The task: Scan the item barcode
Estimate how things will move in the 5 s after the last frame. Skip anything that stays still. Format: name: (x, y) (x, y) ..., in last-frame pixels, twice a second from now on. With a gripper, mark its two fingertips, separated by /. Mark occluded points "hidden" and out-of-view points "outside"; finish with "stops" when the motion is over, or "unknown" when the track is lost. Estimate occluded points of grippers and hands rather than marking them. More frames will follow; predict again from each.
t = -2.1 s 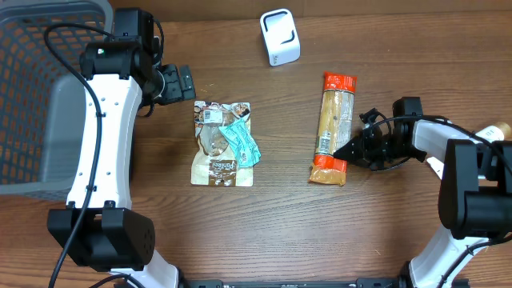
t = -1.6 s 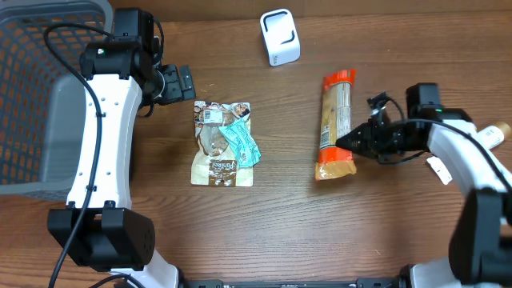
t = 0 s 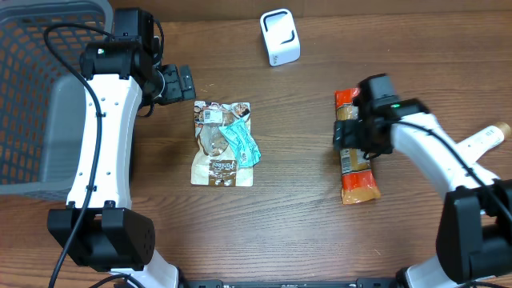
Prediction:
spaghetti pack with orange ends: (354, 146) (355, 145) (341, 140) (333, 137) (348, 121) (342, 78) hidden (291, 7) (271, 15) (267, 18) (268, 20)
right gripper: (337, 142)/(368, 154) (345, 135)/(359, 144) (335, 132)/(347, 139) (333, 131)/(338, 135) (347, 116)/(350, 120) (335, 74)/(340, 79) (292, 3)/(300, 4) (287, 4)/(293, 10) (273, 14)/(277, 20) (270, 17)/(274, 23) (271, 20)/(275, 25)

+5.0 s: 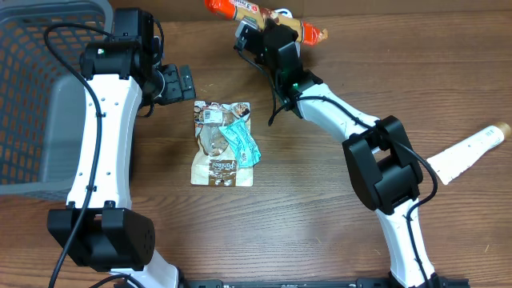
spaghetti pack with orange ends: (266, 18) (301, 36) (401, 86) (433, 124) (439, 144) stops
small teal packet: (241, 142) (241, 142) (241, 142) (241, 142) (241, 142) (241, 142) (241, 142) (246, 143) (273, 142) (299, 139) (301, 139)
right gripper: (270, 18)/(274, 24) (294, 36)/(302, 41) (398, 80)/(403, 86) (429, 104)/(445, 124) (390, 113)/(409, 138) (278, 113)/(287, 124) (230, 133)/(242, 142) (220, 141)/(233, 150) (242, 134)/(256, 142) (275, 120)/(287, 126) (292, 114)/(300, 119)

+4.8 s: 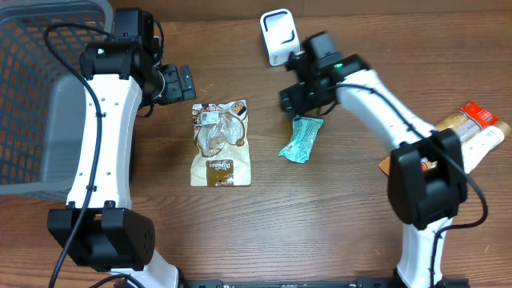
small teal packet: (302, 139) (301, 138) (301, 143) (301, 148) (301, 149) (300, 148) (297, 147) (294, 145) (299, 99) (304, 53) (309, 16)
right gripper: (287, 113)/(294, 117) (299, 115)/(307, 122) (304, 122)/(319, 126) (310, 128)/(331, 131) (315, 118)/(321, 118) (309, 139)/(314, 140) (305, 137)/(309, 138) (301, 134)/(305, 135) (307, 97)/(311, 99) (313, 59)/(317, 64) (314, 25)/(317, 31)

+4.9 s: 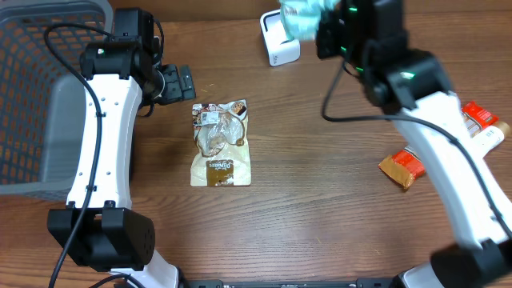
small teal packet: (309, 16) hidden hidden (290, 10) (300, 11) (325, 11) (362, 47) (398, 109) (401, 123) stops
beige and brown snack pouch: (221, 144) (221, 144) (221, 144) (221, 144) (221, 144) (221, 144) (221, 144) (221, 144) (221, 144) (221, 144) (207, 152)
right gripper: (318, 29)/(322, 35) (295, 11)/(300, 13) (286, 2)/(291, 5) (292, 5)/(295, 10) (302, 8)/(305, 14) (326, 16)/(329, 22) (361, 50)/(364, 56) (394, 104)/(402, 109) (365, 108)/(380, 113) (285, 87)/(298, 95) (246, 116)/(256, 121)

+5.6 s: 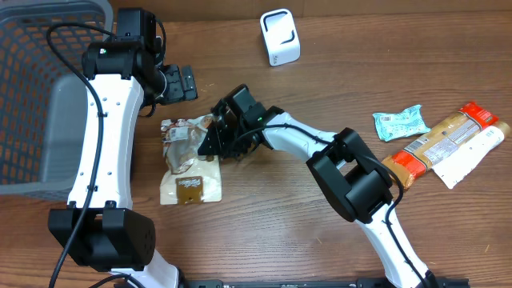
beige and brown snack pouch: (190, 161) (206, 155) (256, 146) (254, 135) (223, 151) (217, 154) (218, 154) (204, 163) (220, 150) (244, 129) (267, 108)
right gripper: (198, 151)/(205, 153) (223, 148)/(229, 150) (265, 133)/(270, 136) (254, 126)/(258, 130) (236, 145)/(254, 148) (231, 141)/(253, 144) (244, 124)/(268, 130) (210, 150)/(221, 151) (223, 142)/(230, 142) (251, 121)/(255, 123) (276, 99)/(279, 102)

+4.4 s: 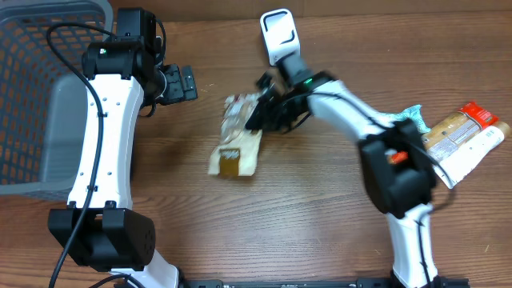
beige and brown snack pouch: (239, 134) (262, 110) (285, 99) (295, 114) (305, 128) (314, 140) (338, 144) (323, 142) (295, 134) (298, 141) (274, 160)
right gripper: (246, 126)/(250, 127) (271, 101)/(274, 104) (294, 92)/(298, 95) (298, 107)/(302, 109) (302, 122)/(306, 123) (306, 134)/(310, 134) (319, 138)/(325, 138) (313, 135)/(318, 134) (293, 121)/(297, 123) (298, 128)/(302, 130) (282, 146)/(294, 147)

